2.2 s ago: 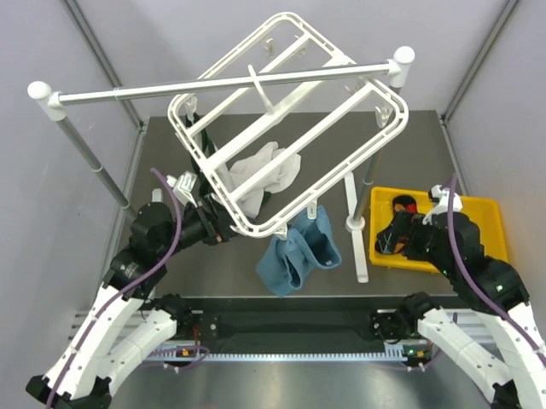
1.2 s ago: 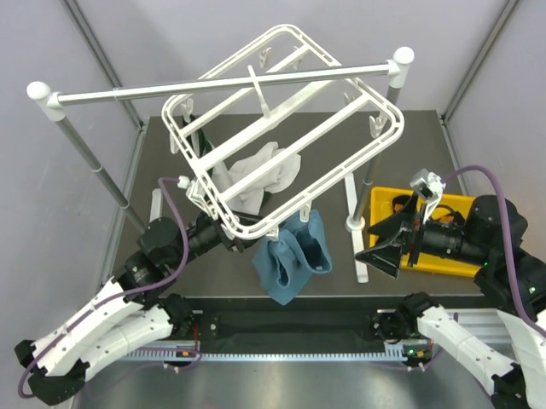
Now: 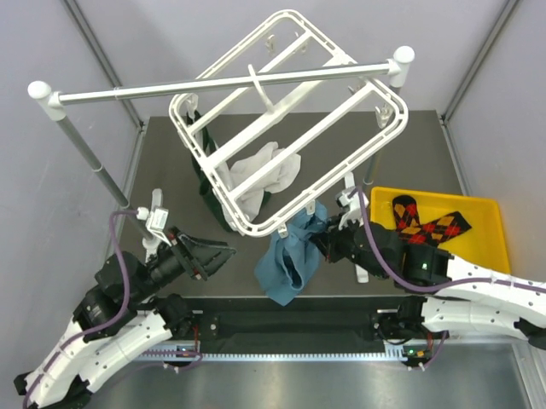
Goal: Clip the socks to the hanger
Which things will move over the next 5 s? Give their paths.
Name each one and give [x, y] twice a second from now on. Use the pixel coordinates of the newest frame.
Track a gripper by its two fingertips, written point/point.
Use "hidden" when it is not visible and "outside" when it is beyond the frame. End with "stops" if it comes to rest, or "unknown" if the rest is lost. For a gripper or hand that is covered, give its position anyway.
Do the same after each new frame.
white plastic clip hanger: [283, 124] [279, 121] [273, 117] [272, 118] [271, 117] [273, 116] stops
blue cloth: [291, 253] [297, 251] [289, 251] [290, 250] [296, 248] [300, 246] [296, 245] stops
robot's left gripper: [226, 243]/[235, 248] [224, 238]/[228, 250] [222, 229]/[228, 248] [239, 204]/[251, 222] [251, 207]/[253, 210] [253, 209]/[255, 210] [245, 209]/[247, 210] [243, 212]/[245, 213] [248, 211]/[250, 211] [248, 210]/[250, 210] [243, 214]/[253, 217]
robot's right gripper: [311, 235]/[311, 235] [300, 213]/[301, 212] [308, 189]/[309, 189] [309, 189]/[310, 189] [311, 205]/[332, 193] [333, 251]/[341, 226] [259, 310]/[278, 273] [252, 235]/[269, 221] [249, 228]/[262, 217] [251, 222]/[257, 218] [253, 221]/[254, 220]

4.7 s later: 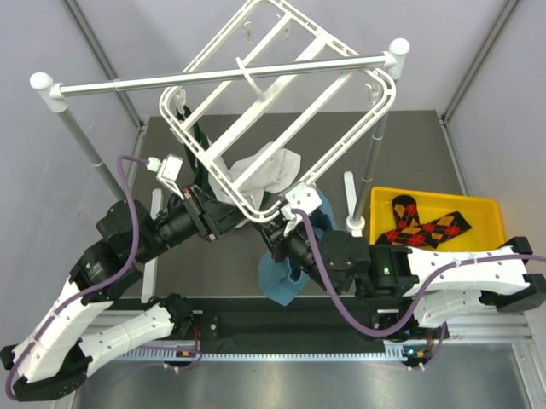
white plastic clip hanger: [273, 110] [273, 114] [269, 115] [264, 115] [254, 117] [259, 116] [268, 112] [265, 107] stops
robot's left gripper: [247, 209]/[250, 209] [231, 217]/[237, 226] [260, 214]/[263, 225] [263, 218]/[262, 228] [264, 222]/[264, 222] [261, 219]/[261, 219] [262, 215]/[262, 215] [265, 213]/[265, 213] [263, 212]/[263, 212] stops
robot's right gripper: [255, 217]/[256, 216] [259, 231]/[260, 231] [263, 239]/[263, 239] [267, 240]/[268, 240] [266, 242]/[267, 242] [275, 250]/[286, 231] [345, 232]/[360, 220] [398, 206]/[417, 214] [415, 214]/[431, 226] [393, 236]/[406, 248] [394, 236]/[394, 236]

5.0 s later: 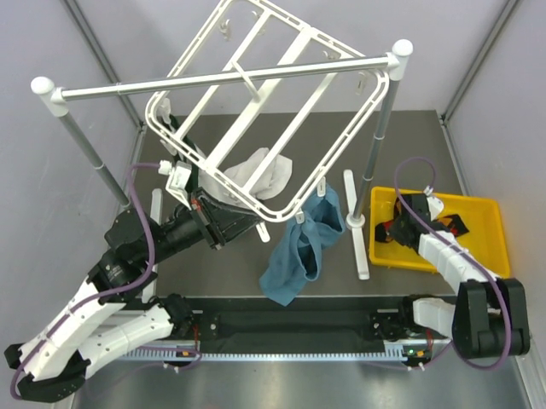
black, red and orange argyle sock: [421, 229] [417, 229] [415, 228] [414, 228] [415, 221] [392, 226] [370, 257] [345, 281] [313, 282] [286, 287] [279, 264]
robot's right gripper: [394, 235]/[394, 235] [401, 206]/[418, 219] [447, 221]/[454, 235] [449, 225]/[451, 231] [450, 207]/[450, 207] [404, 209]/[404, 209] [372, 251]/[372, 251] [360, 273]/[360, 272] [323, 279]/[323, 279] [287, 264]/[287, 264] [289, 258]/[289, 257]

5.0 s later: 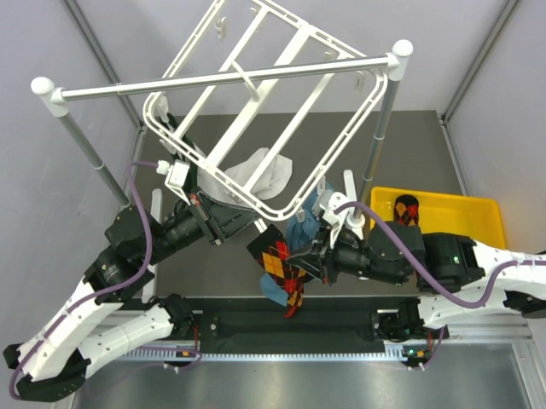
white plastic clip hanger: [263, 105] [263, 105] [263, 105] [262, 108] [263, 114] [268, 119] [263, 117] [264, 114] [264, 113] [262, 114] [238, 113]
black, red and orange argyle sock: [279, 264] [285, 268] [279, 263] [276, 262] [273, 255] [279, 250] [301, 246] [312, 247] [284, 251] [263, 244] [253, 238]
light grey cloth: [247, 179] [247, 179] [247, 179] [246, 180] [246, 182] [243, 189] [243, 188] [243, 187] [243, 188] [243, 188] [236, 186]
robot's left gripper: [257, 211]/[257, 211] [257, 210]/[257, 210] [257, 211]/[257, 211] [256, 214]/[256, 214] [252, 213]/[257, 217] [220, 219]/[227, 226] [229, 206]/[244, 215] [247, 194]/[258, 206] [256, 198]/[257, 200] [251, 201]/[253, 202] [236, 201]/[238, 202]
robot's right gripper: [288, 257]/[288, 256] [292, 263]/[292, 262] [287, 259]/[287, 258] [284, 256]/[284, 256] [280, 247]/[280, 247] [286, 239]/[286, 239] [311, 234]/[311, 233] [324, 233]/[324, 232] [318, 243]/[323, 234] [286, 274]/[294, 242] [212, 262]/[220, 248]

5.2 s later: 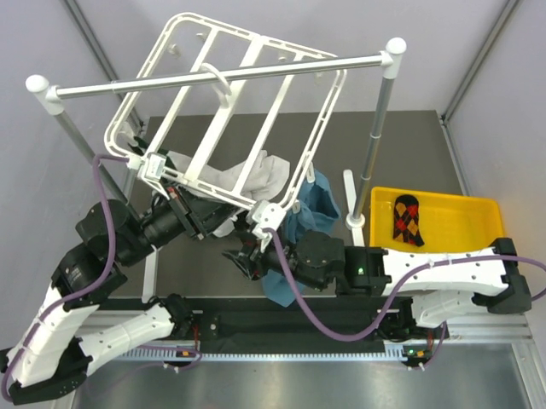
white plastic clip hanger: [224, 112] [233, 120] [232, 119] [234, 120] [234, 121] [235, 121] [235, 121] [233, 118] [220, 116] [208, 115] [216, 118]
black, red and orange argyle sock: [248, 236] [250, 227] [250, 242] [257, 248] [250, 243] [253, 234] [252, 234] [254, 236] [261, 239] stops
light grey cloth: [232, 184] [237, 199] [237, 199] [237, 199] [237, 199] [237, 199] [237, 199] [236, 196] [231, 195] [227, 198] [228, 203]
robot's left gripper: [233, 204]/[235, 205] [230, 207]/[232, 207] [232, 207]/[233, 207] [231, 209]/[233, 209] [231, 209]/[232, 209] [234, 208]/[236, 208] [234, 207]/[235, 208] [230, 204]/[235, 206] [213, 209]/[217, 218] [227, 204]/[231, 213] [227, 201]/[231, 207]
robot's right gripper: [223, 248]/[234, 232] [235, 227]/[245, 212] [234, 267]/[245, 228] [231, 279]/[236, 236] [227, 258]/[235, 227] [230, 240]/[238, 221] [229, 226]/[233, 217] [227, 215]/[228, 214] [234, 217]/[235, 216] [235, 221]/[235, 220] [235, 222]/[235, 221]

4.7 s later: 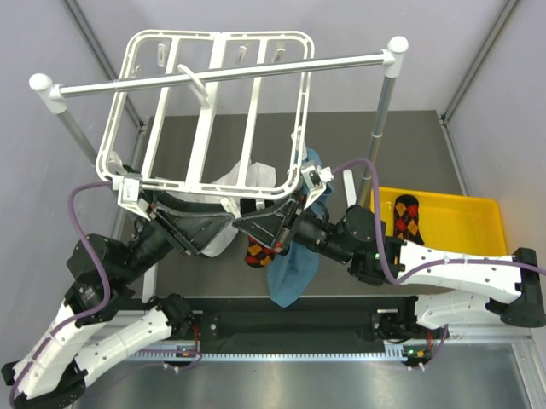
white plastic clip hanger: [206, 116] [224, 120] [222, 118] [219, 113] [237, 115] [246, 115] [244, 114] [243, 114] [246, 118] [243, 117] [247, 120]
black, red and orange argyle sock: [260, 235] [260, 240] [259, 239] [268, 233] [276, 242] [284, 244] [254, 243] [266, 248] [257, 252] [264, 250] [257, 254]
blue cloth: [299, 233] [299, 237] [299, 235] [300, 233] [340, 231] [346, 239] [297, 249] [293, 252] [294, 256] stops
robot's left gripper: [227, 204]/[231, 212] [227, 199]/[231, 204] [232, 199]/[234, 202] [231, 198]/[233, 199] [231, 199]/[233, 200] [230, 198]/[232, 199] [225, 195]/[227, 195] [226, 199]/[228, 200] [222, 201]/[224, 202] stops
robot's right gripper: [235, 221]/[235, 221] [237, 226]/[237, 225] [237, 224]/[238, 224] [264, 248]/[278, 226] [346, 240]/[364, 232] [317, 266]/[335, 246] [275, 315]/[269, 280] [315, 298]/[307, 258] [369, 214]/[397, 220] [408, 217]/[433, 235] [392, 229]/[413, 243]

